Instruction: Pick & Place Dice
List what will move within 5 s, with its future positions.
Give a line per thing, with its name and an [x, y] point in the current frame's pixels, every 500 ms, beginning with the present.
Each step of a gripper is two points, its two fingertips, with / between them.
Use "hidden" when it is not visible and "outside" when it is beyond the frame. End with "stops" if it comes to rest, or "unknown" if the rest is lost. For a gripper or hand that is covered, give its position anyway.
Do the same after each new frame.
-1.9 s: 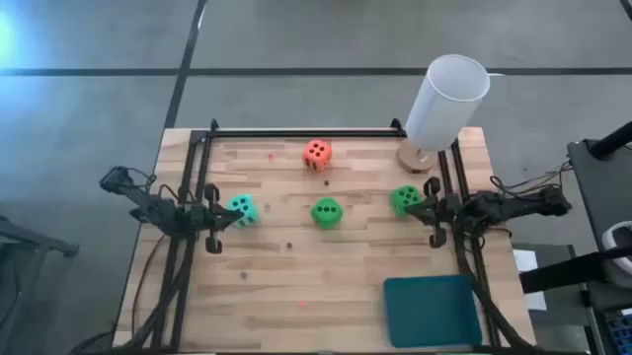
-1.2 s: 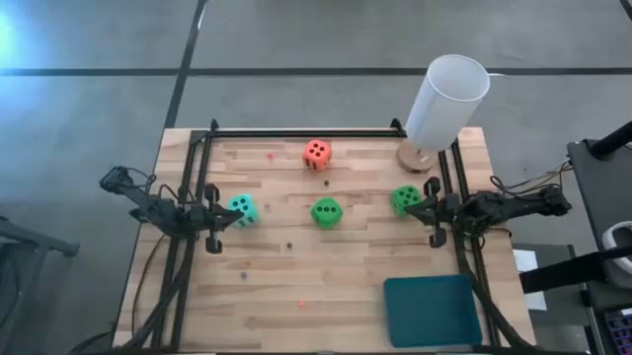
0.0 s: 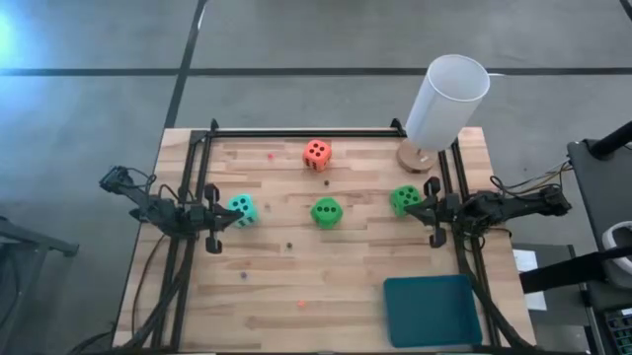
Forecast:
robot's right gripper: [403, 209]/[403, 209] [404, 208]/[404, 208] [404, 208]/[404, 208] [411, 203]/[411, 203] [411, 203]/[411, 203] [412, 203]/[412, 203] [413, 206]/[413, 206] [397, 213]/[397, 213] [386, 214]/[386, 214] [376, 219]/[376, 219] [376, 219]/[376, 219]

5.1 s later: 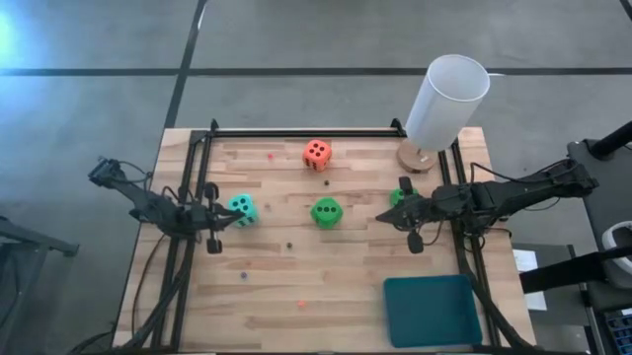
robot's left gripper: [246, 215]/[246, 215] [254, 219]/[255, 220] [255, 218]/[255, 219] [255, 218]/[255, 219] [255, 218]/[255, 219] [255, 218]/[255, 219] [262, 208]/[262, 209] stops
robot's right gripper: [376, 219]/[376, 219] [379, 221]/[379, 221] [390, 210]/[390, 209] [400, 208]/[400, 207] [397, 209]/[398, 207] [395, 209]/[400, 201] [395, 210]/[401, 200] [394, 210]/[401, 200] [394, 210]/[401, 200] [395, 211]/[401, 201] [403, 204]/[412, 195]

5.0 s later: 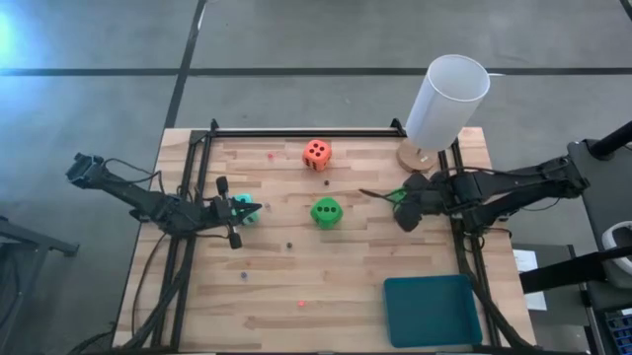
robot's right gripper: [403, 204]/[412, 195] [405, 204]/[421, 191] [402, 200]/[423, 185] [400, 200]/[420, 186] [398, 202]/[418, 189] [398, 202]/[418, 189] [398, 204]/[417, 192] [397, 204]/[416, 194] [397, 205]/[414, 195] [396, 211]/[411, 199] [396, 215]/[410, 202]

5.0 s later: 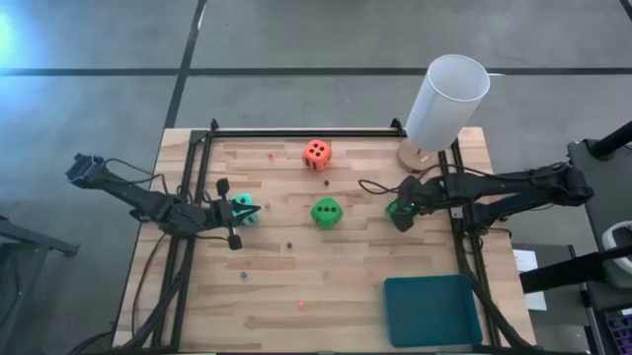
green die: [402, 208] [398, 215] [400, 235] [411, 264] [427, 286] [445, 304] stops
robot's left gripper: [261, 208]/[261, 208] [261, 208]/[261, 208] [261, 208]/[261, 208] [261, 208]/[261, 208] [261, 208]/[261, 208] [261, 208]/[261, 208] [261, 208]/[261, 208] [261, 209]/[261, 210] [263, 223]/[263, 224] stops
robot's right gripper: [396, 215]/[410, 202] [396, 220]/[407, 205] [399, 241]/[403, 221] [415, 272]/[410, 248] [435, 312]/[426, 286] [445, 313]/[442, 287] [453, 308]/[449, 282] stops

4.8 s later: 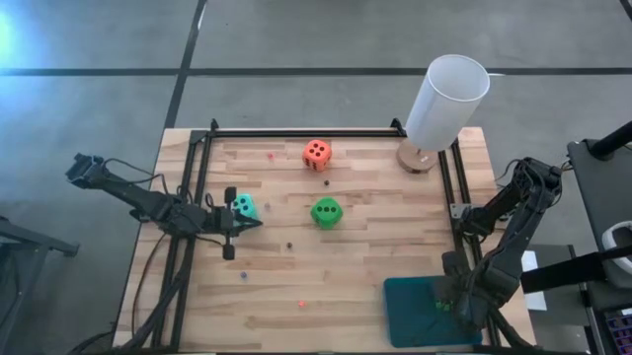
green die: [450, 305] [450, 305] [450, 305] [453, 310] [455, 315] [457, 319] [455, 321] stops
robot's right gripper: [454, 308]/[447, 280] [454, 308]/[447, 280] [453, 309]/[448, 281] [454, 314]/[449, 287] [456, 328]/[449, 299] [461, 333]/[453, 303] [459, 334]/[452, 303] [449, 320]/[441, 289] [427, 302]/[423, 272] [394, 266]/[401, 237] [372, 244]/[384, 217]

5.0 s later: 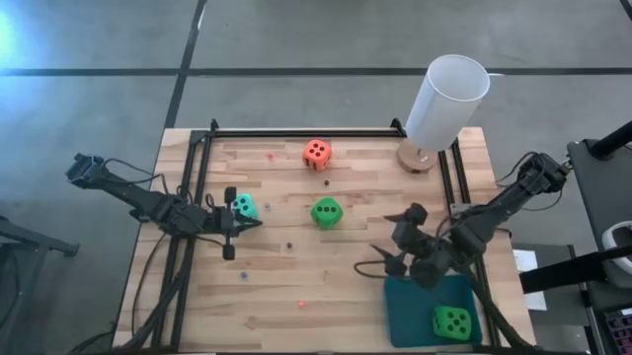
green die: [327, 213] [327, 213] [327, 213] [327, 213] [327, 213] [327, 213] [327, 213] [331, 215] [341, 219] [351, 222] [357, 225]
robot's left gripper: [262, 224]/[262, 224] [262, 223]/[262, 224] [265, 223]/[265, 224] [288, 223]/[288, 223] [301, 216]/[301, 216] [299, 207]/[299, 208] [301, 203]/[301, 204] [308, 203]/[309, 204] [325, 213]/[325, 214] [342, 222]/[343, 222] [325, 208]/[325, 208]
robot's right gripper: [372, 244]/[384, 217] [370, 231]/[385, 207] [370, 225]/[385, 202] [370, 224]/[385, 201] [370, 226]/[384, 202] [370, 226]/[384, 202] [369, 226]/[384, 202] [369, 226]/[384, 203] [369, 226]/[383, 203] [369, 227]/[383, 204] [370, 235]/[381, 210]

